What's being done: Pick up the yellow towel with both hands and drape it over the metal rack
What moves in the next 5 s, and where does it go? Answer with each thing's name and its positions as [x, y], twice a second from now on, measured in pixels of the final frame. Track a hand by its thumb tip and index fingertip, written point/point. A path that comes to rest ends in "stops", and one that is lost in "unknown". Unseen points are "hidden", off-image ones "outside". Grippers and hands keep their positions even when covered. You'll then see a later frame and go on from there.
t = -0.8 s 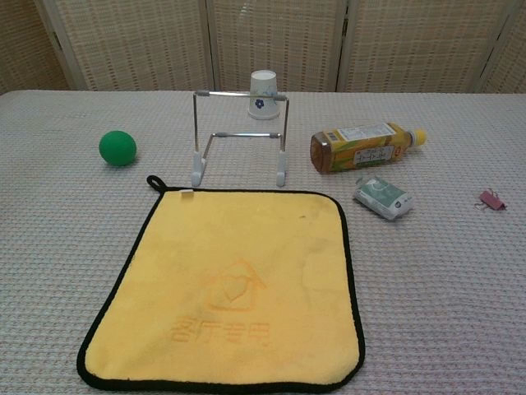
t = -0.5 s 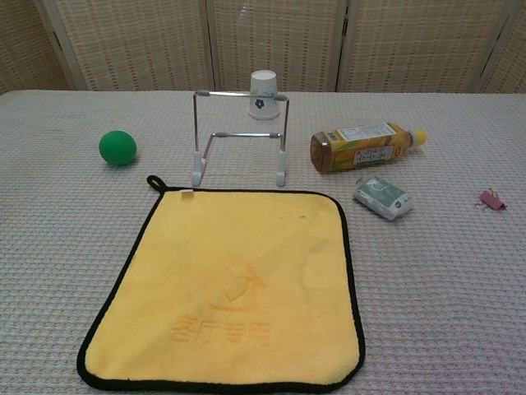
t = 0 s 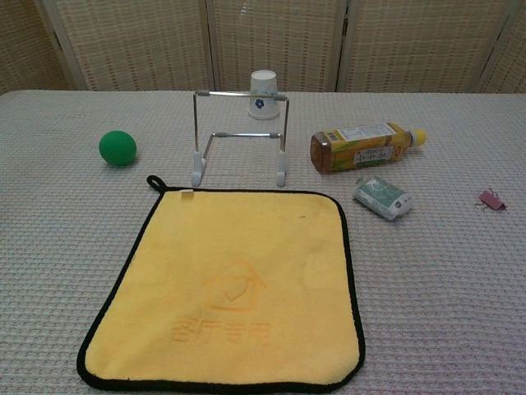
left robot hand: outside outside outside [45, 372]/[83, 326] [67, 381]/[104, 335] [89, 373]/[119, 333] [107, 355]/[118, 333] [111, 354]/[119, 335] [111, 355]/[118, 336] [110, 355]/[116, 336] [106, 357]/[113, 337]
right robot hand: outside outside outside outside outside outside outside [524, 267]/[490, 210] [459, 319]/[415, 268] [378, 366]/[336, 327] [349, 375]/[312, 343]

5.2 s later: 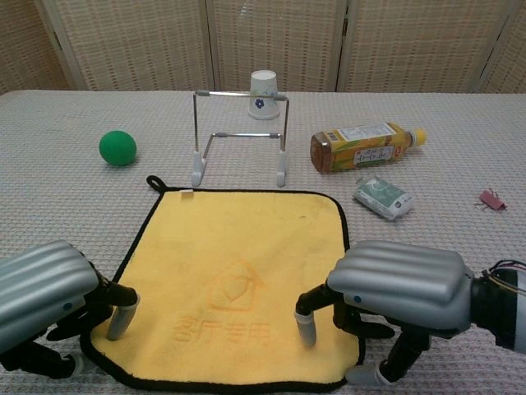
yellow towel with dark backing: [231, 290] [229, 287] [228, 262] [236, 181] [241, 114] [239, 105] [234, 99] [229, 104] [223, 119] [229, 132] [235, 137]
left robot hand: [104, 359]/[112, 338] [99, 363]/[106, 342] [94, 316]/[100, 297] [116, 137]/[118, 118] [153, 36]/[145, 20] [161, 14]/[154, 1] [159, 9]/[153, 0] [161, 14]/[155, 0] [165, 27]/[159, 0] [166, 37]/[162, 0] [131, 56]/[130, 1]
right robot hand: [346, 375]/[310, 345] [334, 360]/[330, 343] [314, 306]/[319, 288] [301, 143]/[311, 126] [302, 30]/[311, 12] [294, 24]/[301, 8] [291, 28]/[298, 14] [297, 35]/[302, 13] [309, 47]/[307, 4] [325, 49]/[320, 0] [362, 54]/[345, 3]

